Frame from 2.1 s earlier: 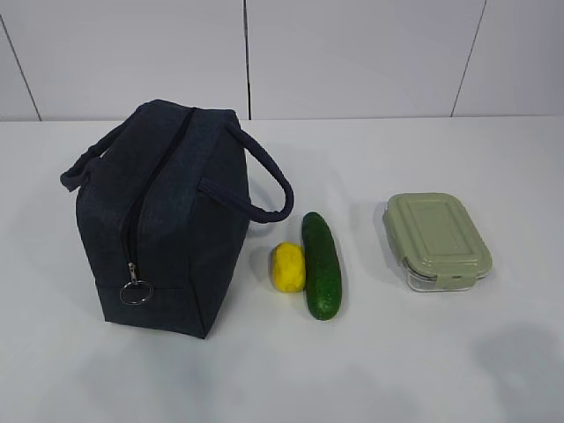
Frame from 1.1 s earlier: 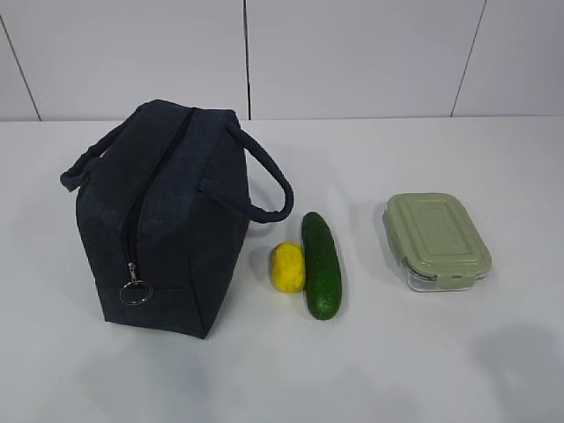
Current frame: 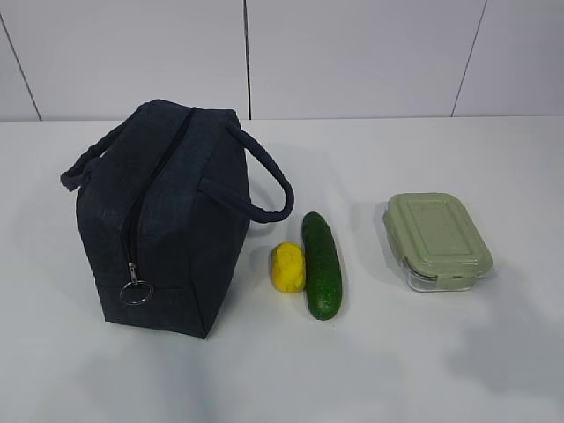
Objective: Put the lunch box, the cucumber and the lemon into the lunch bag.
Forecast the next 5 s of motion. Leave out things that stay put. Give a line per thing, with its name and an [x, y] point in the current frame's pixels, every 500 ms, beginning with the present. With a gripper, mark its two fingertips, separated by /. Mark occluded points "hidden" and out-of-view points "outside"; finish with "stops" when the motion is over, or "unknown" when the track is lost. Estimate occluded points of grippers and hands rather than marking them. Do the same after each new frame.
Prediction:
robot's right gripper: outside [541, 269]/outside [456, 185]/[476, 192] [482, 184]/[498, 197] [477, 211]/[493, 225] [474, 204]/[500, 221] [462, 215]/[486, 229] [458, 222]/[479, 235] [455, 227]/[473, 238] stops

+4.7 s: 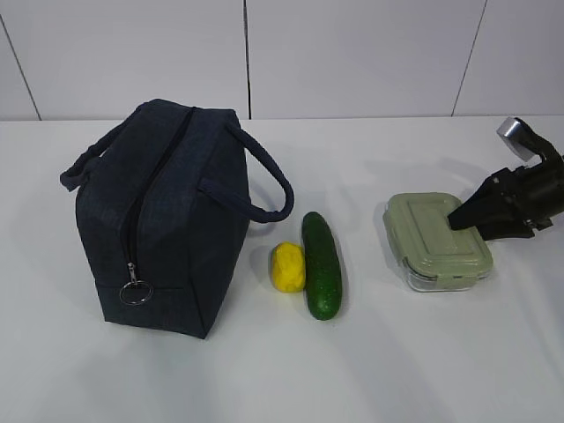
green-lidded glass lunch box: [437, 241] [437, 241] [437, 241] [437, 241] [435, 242] [433, 242] [433, 242] [432, 242] [428, 243] stops
robot's right gripper: [454, 226]/[469, 237] [453, 226]/[470, 237] [452, 226]/[472, 239] [453, 227]/[473, 240] [450, 232]/[469, 247] [449, 229]/[466, 244] [450, 232]/[468, 248] [451, 234]/[470, 252] [446, 239]/[464, 258] [445, 237]/[461, 254] [445, 236]/[460, 252]

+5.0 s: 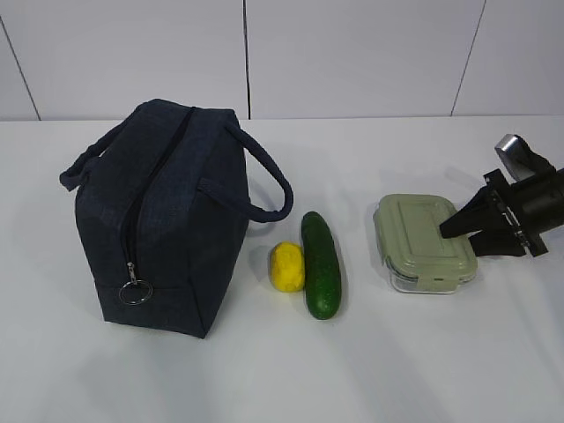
green-lidded glass lunch box: [426, 243] [426, 243] [426, 243] [426, 243] [426, 243] [425, 243] [425, 243] [422, 238] [402, 229] [392, 230] [388, 230]
robot's right gripper: [445, 236]/[460, 252] [446, 237]/[460, 252] [446, 237]/[460, 252] [446, 237]/[460, 252] [445, 236]/[460, 252] [445, 236]/[460, 252] [446, 237]/[459, 251] [445, 236]/[458, 251] [452, 226]/[461, 237] [444, 218]/[458, 233] [415, 215]/[432, 234]

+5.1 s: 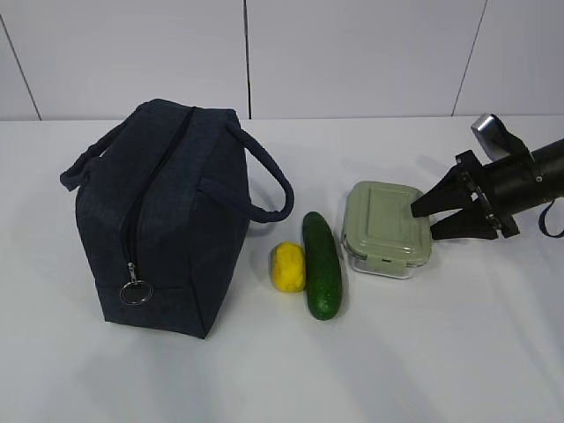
green-lidded glass lunch box: [387, 230] [386, 230] [385, 229] [384, 228] [384, 228] [384, 228] [380, 227] [380, 227] [377, 227] [374, 227] [370, 227]
robot's right gripper: [414, 213]/[431, 232] [410, 218]/[427, 238] [405, 220]/[421, 241] [402, 218]/[418, 239] [402, 218]/[418, 239] [403, 218]/[417, 239] [403, 219]/[417, 238] [403, 219]/[416, 237] [395, 218]/[411, 239] [386, 227]/[402, 248] [385, 226]/[400, 247]

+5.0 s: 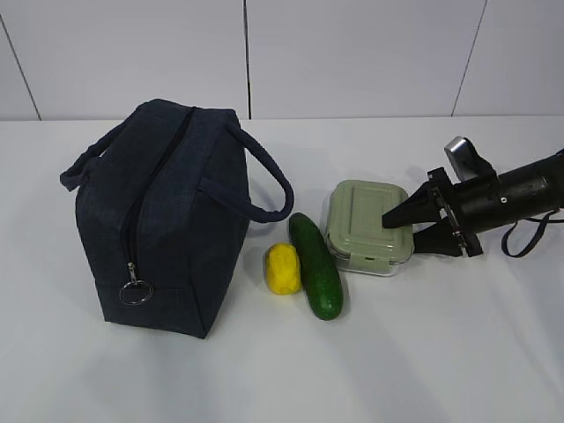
green-lidded glass lunch box: [370, 227] [369, 227] [368, 227] [368, 227] [368, 227] [369, 228] [371, 228] [374, 229] [377, 231] [380, 223] [384, 213]
robot's right gripper: [385, 226]/[400, 247] [385, 226]/[399, 245] [386, 226]/[398, 244] [385, 226]/[397, 243] [385, 225]/[397, 243] [385, 225]/[397, 242] [385, 225]/[397, 242] [390, 226]/[402, 243] [392, 228]/[406, 245] [398, 219]/[412, 235] [400, 211]/[414, 228]

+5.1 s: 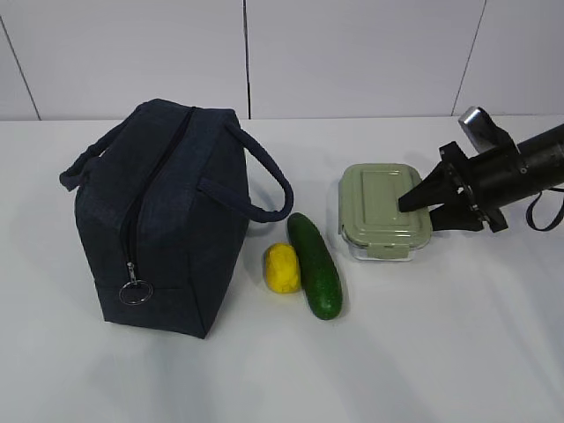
green-lidded glass lunch box: [384, 211] [377, 195] [373, 174] [378, 147] [369, 113] [317, 95] [273, 80] [248, 92] [225, 106] [224, 113] [224, 120]
navy lunch bag: [164, 218] [164, 218] [164, 218] [164, 218] [164, 218] [164, 218] [164, 218] [163, 197] [162, 175] [169, 170] [176, 167]
robot's left gripper: outside outside outside outside outside [37, 136]/[69, 134] [100, 153]/[126, 149] [131, 158]/[132, 158] [157, 103]/[157, 103] [158, 92]/[158, 91] [180, 88]/[180, 88]
robot's right gripper: [400, 208]/[415, 225] [395, 191]/[409, 208] [389, 171]/[404, 189] [395, 144]/[410, 163] [390, 108]/[404, 131] [339, 92]/[352, 119] [302, 76]/[314, 107] [264, 74]/[277, 107] [251, 96]/[265, 127] [252, 138]/[266, 165] [244, 127]/[256, 155]

